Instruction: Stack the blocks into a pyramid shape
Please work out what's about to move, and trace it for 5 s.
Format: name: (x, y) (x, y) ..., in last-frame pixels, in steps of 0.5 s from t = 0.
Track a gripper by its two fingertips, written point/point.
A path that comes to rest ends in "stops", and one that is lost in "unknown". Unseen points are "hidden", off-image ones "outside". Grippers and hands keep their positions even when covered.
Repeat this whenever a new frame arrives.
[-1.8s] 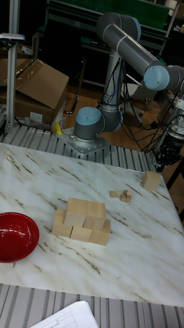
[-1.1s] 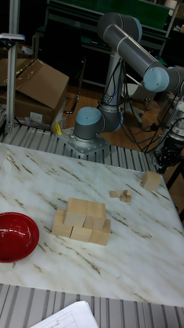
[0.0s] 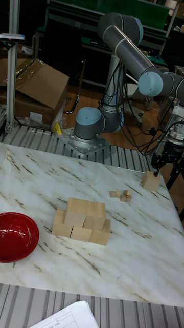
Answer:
large pale wooden cube: (151, 181) (151, 181) (151, 181) (151, 181) (151, 181) (151, 181) (151, 181) (152, 181) (152, 181) (149, 179) (147, 177)
black two-finger gripper: (155, 176)/(172, 176) (151, 177)/(167, 178) (148, 179)/(164, 180) (148, 180)/(164, 181) (148, 182)/(164, 182) (147, 183)/(163, 183) (146, 184)/(162, 184) (146, 185)/(162, 185) (147, 186)/(161, 186) (144, 182)/(158, 182) (142, 180)/(156, 181)

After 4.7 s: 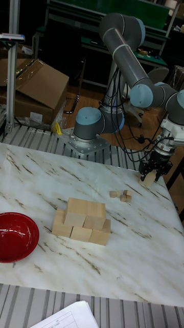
large pale wooden cube: (147, 178) (147, 177) (147, 177) (147, 177) (146, 176) (145, 175) (147, 175) (153, 174) (158, 174) (159, 176) (162, 179)
black two-finger gripper: (142, 181)/(156, 181) (141, 180)/(156, 180) (140, 180)/(156, 180) (140, 178)/(155, 178) (139, 177)/(154, 177) (138, 176)/(153, 176) (141, 175)/(156, 176) (146, 175)/(162, 175) (151, 174)/(168, 174) (153, 177)/(171, 176) (155, 180)/(174, 179)

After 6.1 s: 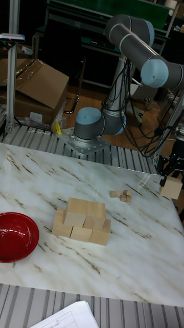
large pale wooden cube: (171, 187) (163, 191) (155, 195) (147, 199) (145, 202) (143, 204) (144, 206) (146, 208) (147, 210) (144, 208) (139, 207)
black two-finger gripper: (162, 186)/(183, 188) (154, 191)/(175, 192) (146, 196)/(167, 195) (139, 200)/(160, 199) (136, 202)/(158, 203) (134, 203)/(157, 206) (134, 205)/(158, 208) (135, 207)/(160, 210) (137, 208)/(162, 212) (133, 208)/(158, 210) (128, 207)/(155, 208)

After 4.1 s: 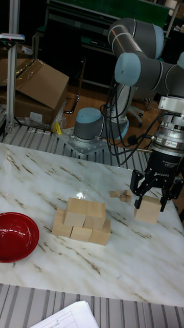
large pale wooden cube: (147, 210) (143, 208) (139, 206) (124, 203) (112, 201) (100, 200) (89, 200) (83, 195) (79, 190) (82, 192) (84, 195)
black two-finger gripper: (137, 208)/(162, 212) (132, 208)/(158, 210) (127, 207)/(154, 208) (114, 205)/(140, 203) (105, 205)/(126, 199) (100, 206)/(112, 196) (95, 207)/(98, 193) (90, 204)/(92, 189) (86, 200)/(89, 184) (89, 203)/(90, 185) (93, 205)/(91, 187)

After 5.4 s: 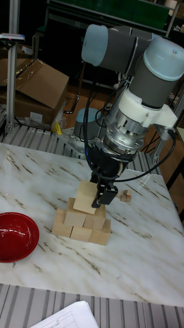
large pale wooden cube: (87, 197) (87, 198) (88, 200) (89, 201) (89, 201) (89, 202) (90, 203) stops
black two-finger gripper: (95, 207)/(92, 188) (97, 208)/(92, 189) (98, 210)/(92, 190) (99, 211)/(92, 192) (98, 210)/(92, 191) (98, 211)/(92, 192) (99, 212)/(93, 193) (99, 213)/(94, 193) (99, 213)/(94, 194) stops

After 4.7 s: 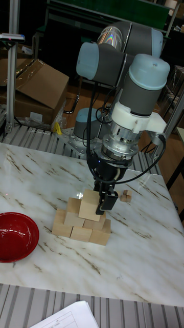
large pale wooden cube: (91, 205) (90, 204) (88, 202) (87, 201) stops
black two-finger gripper: (99, 214)/(96, 194) (98, 213)/(95, 193) (97, 211)/(93, 192) (96, 210)/(92, 191) (96, 210)/(92, 190) (96, 209)/(92, 190) (97, 209)/(92, 190) (96, 211)/(89, 188) (95, 210)/(88, 186) (93, 208)/(87, 184) (92, 206)/(87, 183)

